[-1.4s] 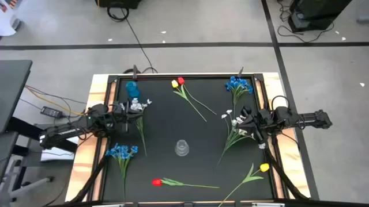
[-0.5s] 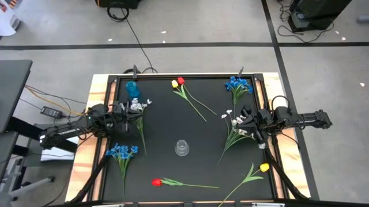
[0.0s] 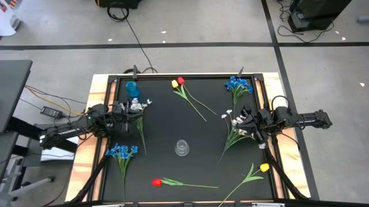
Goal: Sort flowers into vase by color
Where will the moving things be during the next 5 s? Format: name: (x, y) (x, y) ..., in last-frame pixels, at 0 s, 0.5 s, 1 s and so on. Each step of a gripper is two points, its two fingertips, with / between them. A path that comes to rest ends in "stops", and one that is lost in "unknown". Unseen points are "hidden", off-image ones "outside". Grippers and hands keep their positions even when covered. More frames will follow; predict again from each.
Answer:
robot's left gripper: (143, 115)/(143, 115) (143, 115)/(143, 115) (143, 114)/(143, 115) (143, 113)/(143, 114) (142, 110)/(142, 111) (140, 108)/(140, 108) (139, 104)/(139, 104) (140, 105)/(140, 105) (142, 107)/(142, 107) stops
robot's right gripper: (237, 127)/(237, 126) (237, 127)/(237, 126) (237, 127)/(237, 126) (240, 116)/(240, 116) (239, 98)/(239, 98) (231, 94)/(231, 94) (225, 95)/(225, 95) (226, 99)/(230, 99) (231, 97)/(239, 98) (231, 99)/(236, 99) (232, 97)/(233, 97)

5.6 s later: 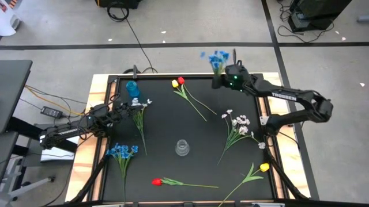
blue flower bunch: (217, 65) (206, 83) (194, 101) (185, 116) (183, 123) (180, 126) (177, 126) (175, 127) (172, 128) (171, 131) (172, 128)
robot's left gripper: (143, 107)/(143, 108) (143, 107)/(143, 108) (143, 109)/(143, 109) (142, 110)/(142, 110) (139, 103)/(139, 104) (142, 87)/(142, 93) (142, 82)/(142, 89) (143, 86)/(143, 92) (144, 89)/(144, 95) stops
robot's right gripper: (214, 76)/(214, 76) (199, 80)/(200, 80) (186, 107)/(186, 106) (181, 128)/(180, 127) (181, 132)/(181, 131) (180, 133)/(180, 132) (179, 133)/(179, 132) (175, 140)/(175, 138) (175, 137)/(174, 134) (175, 140)/(174, 133) (177, 131)/(175, 123)

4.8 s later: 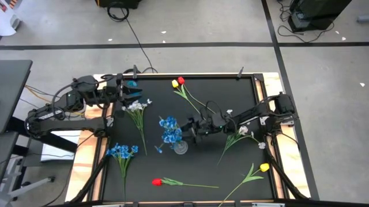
blue flower bunch: (172, 133) (172, 122) (176, 132) (178, 132) (173, 131) stops
robot's left gripper: (142, 91)/(142, 96) (140, 95)/(140, 101) (136, 98)/(137, 103) (137, 96)/(137, 101) (142, 101)/(143, 105) (127, 127)/(129, 128) (121, 148)/(126, 149) (117, 162)/(129, 165) (119, 163)/(130, 166) (118, 161)/(127, 163) (122, 163)/(125, 164)
robot's right gripper: (176, 137)/(174, 129) (180, 123)/(179, 115) (181, 142)/(181, 133) (185, 138)/(186, 132) (201, 141)/(198, 137) (204, 138)/(202, 134) (203, 135)/(204, 131) (203, 131)/(206, 127) (204, 131)/(206, 128) (204, 133)/(206, 130) (203, 130)/(204, 127)

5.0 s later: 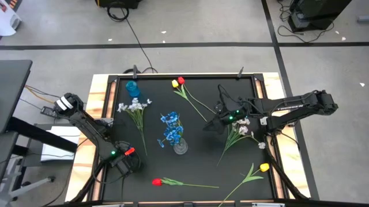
blue flower bunch: (122, 160) (128, 144) (133, 128) (138, 112) (155, 81) (174, 72) (180, 73) (181, 72) (188, 70) (197, 73) (206, 96)
robot's left gripper: (122, 163)/(125, 164) (125, 162)/(127, 162) (131, 142)/(132, 143) (140, 115)/(141, 115) (161, 82)/(162, 83) (178, 80)/(178, 81) (182, 82)/(182, 83) (181, 79)/(181, 81) (160, 67)/(162, 78) (141, 73)/(143, 83) (140, 73)/(142, 83)
robot's right gripper: (203, 130)/(204, 127) (202, 129)/(204, 126) (199, 124)/(198, 121) (200, 125)/(198, 121) (198, 108)/(197, 99) (184, 91)/(186, 80) (176, 91)/(175, 81) (179, 84)/(179, 83) (182, 81)/(182, 80) (195, 84)/(195, 84) (202, 107)/(202, 106)

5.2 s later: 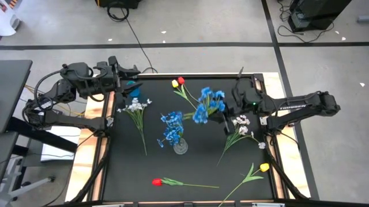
blue flower bunch: (206, 108) (200, 124) (189, 131) (181, 134) stops
robot's right gripper: (202, 118)/(202, 116) (196, 132)/(195, 131) (187, 137)/(187, 137) (182, 143)/(181, 142) (181, 141)/(179, 136) (185, 140)/(181, 129) (187, 137)/(183, 126) (190, 138)/(187, 129) (201, 133)/(198, 125) (212, 127)/(214, 121) (216, 129)/(220, 125)

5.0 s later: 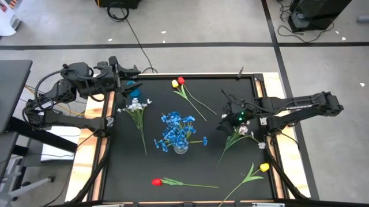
yellow tulip: (249, 178) (249, 178) (249, 178) (249, 178) (249, 178) (245, 172) (240, 167) stops
robot's right gripper: (216, 129)/(219, 125) (217, 138)/(222, 136) (223, 157)/(230, 157) (241, 179)/(250, 179) (249, 184)/(258, 183) (249, 188)/(258, 185) (243, 172)/(252, 170) (243, 169)/(252, 168) (212, 156)/(218, 157) (202, 150)/(206, 148) (210, 135)/(216, 132)

